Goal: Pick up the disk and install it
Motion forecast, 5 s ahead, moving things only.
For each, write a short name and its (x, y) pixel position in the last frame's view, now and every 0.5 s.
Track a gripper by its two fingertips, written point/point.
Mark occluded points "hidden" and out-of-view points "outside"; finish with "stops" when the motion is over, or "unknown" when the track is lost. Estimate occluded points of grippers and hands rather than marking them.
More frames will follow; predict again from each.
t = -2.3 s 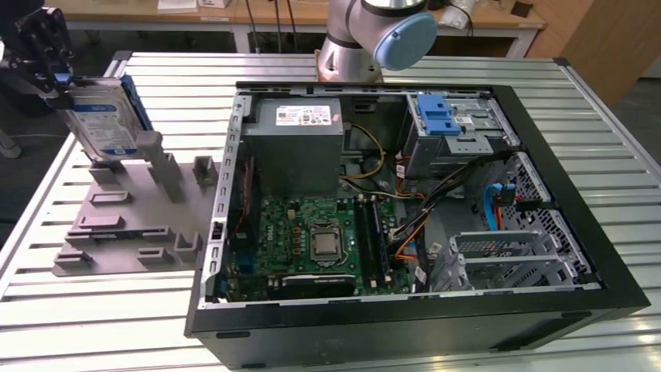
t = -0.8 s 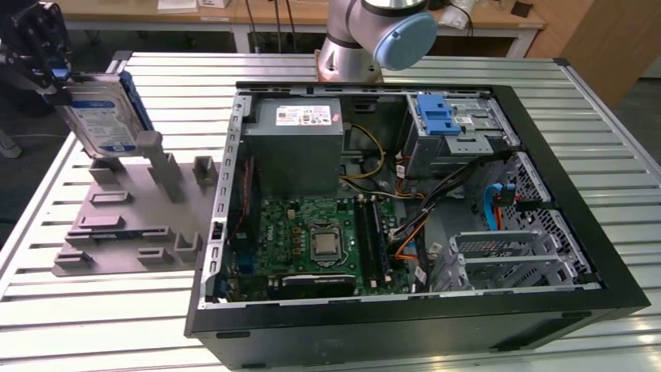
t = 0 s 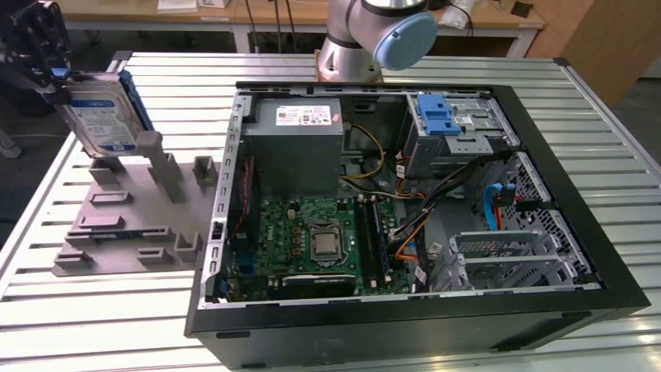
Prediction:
hard disk in blue caddy: (103, 115) (102, 113) (102, 112) (101, 111) (99, 109) (99, 107) (98, 106) (97, 103) stops
gripper: (73, 89)/(65, 102) (72, 88)/(65, 101) (72, 87)/(64, 100) (71, 86)/(63, 98) (69, 83)/(61, 96) (68, 81)/(60, 94) (66, 79)/(58, 91) (65, 77)/(57, 89) (64, 75)/(56, 88) stops

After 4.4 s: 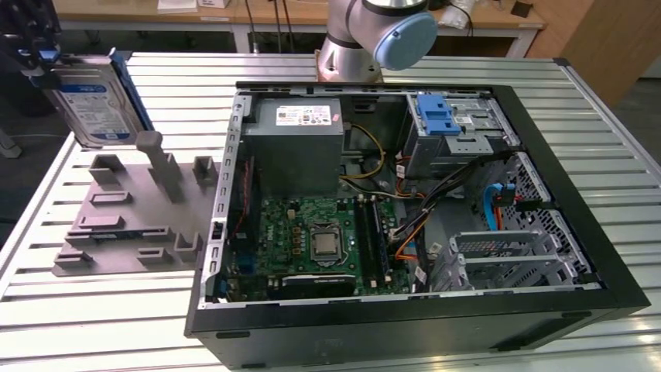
hard disk in blue caddy: (96, 100) (95, 99) (94, 99) (94, 98) (93, 96) (92, 95) (91, 92) (90, 89) (89, 87) stops
gripper: (63, 74)/(55, 86) (62, 73)/(54, 85) (62, 72)/(53, 84) (61, 70)/(52, 83) (60, 70)/(52, 82) (59, 68)/(51, 80) (57, 65)/(49, 78) (56, 62)/(47, 75) (54, 60)/(45, 72) stops

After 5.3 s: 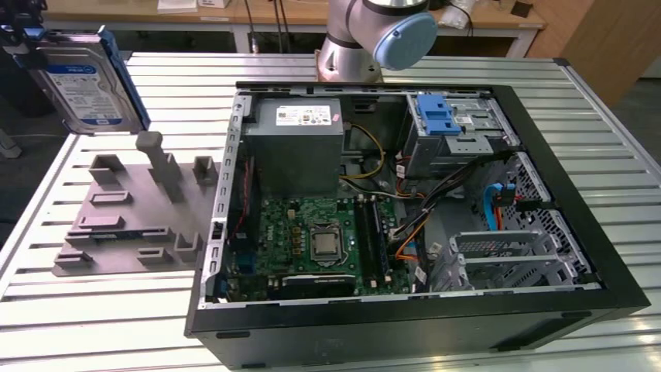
hard disk in blue caddy: (86, 83) (85, 81) (84, 79) (83, 77) (82, 75) (81, 73) (80, 72) (80, 70) (78, 68) stops
gripper: (50, 54)/(41, 67) (49, 52)/(40, 64) (48, 50)/(38, 62) (46, 48)/(37, 60) (45, 46)/(35, 58) (44, 44)/(34, 56) (42, 42)/(32, 54) (41, 40)/(31, 52) (40, 38)/(30, 50) stops

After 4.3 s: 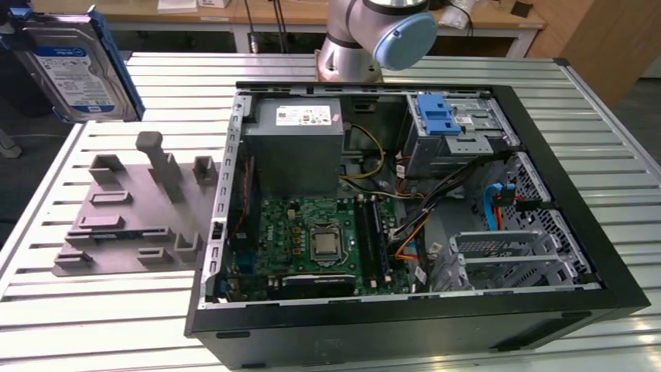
hard disk in blue caddy: (77, 67) (77, 65) (76, 64) (75, 62) (74, 60) (73, 58) (72, 56) (71, 54) (69, 52) stops
gripper: (39, 37)/(29, 49) (38, 34)/(27, 47) (36, 32)/(26, 45) (35, 30)/(24, 42) (33, 28)/(23, 40) (32, 26)/(21, 38) (31, 24)/(20, 36) (29, 22)/(18, 34) (28, 19)/(17, 31) stops

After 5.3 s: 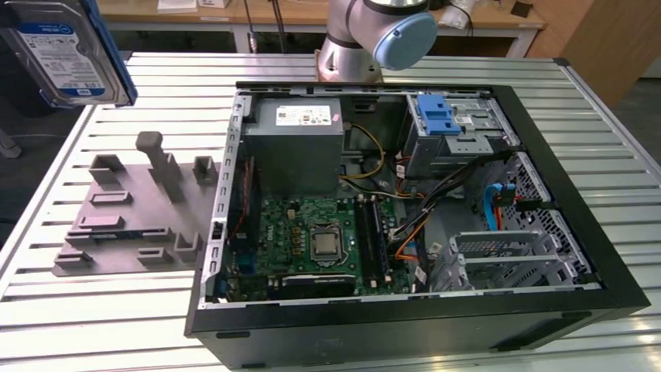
hard disk in blue caddy: (66, 46) (65, 45) (63, 43) (61, 42) (59, 41) (57, 41) (54, 43) (50, 46) (47, 43) (42, 40) (37, 39)
gripper: (24, 14)/(13, 26) (22, 11)/(11, 23) (21, 9)/(9, 20) (18, 5)/(6, 17) (16, 1)/(3, 12) (13, 3)/(0, 15) (9, 7)/outside (3, 11)/outside (0, 9)/outside outside outside

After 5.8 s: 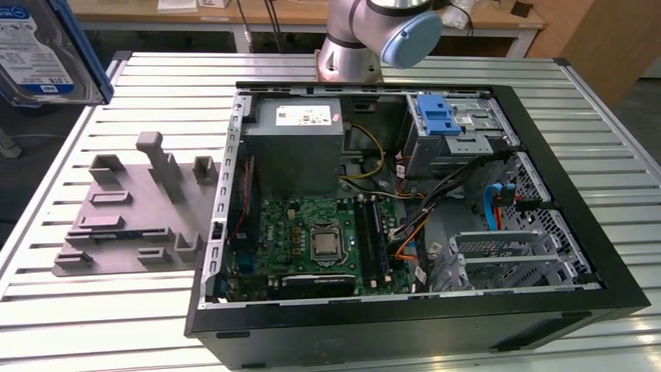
hard disk in blue caddy: (29, 36) (26, 40) (23, 43) (20, 47) (18, 49) (18, 49) (18, 49) (22, 49) (26, 49) (29, 49) (32, 49)

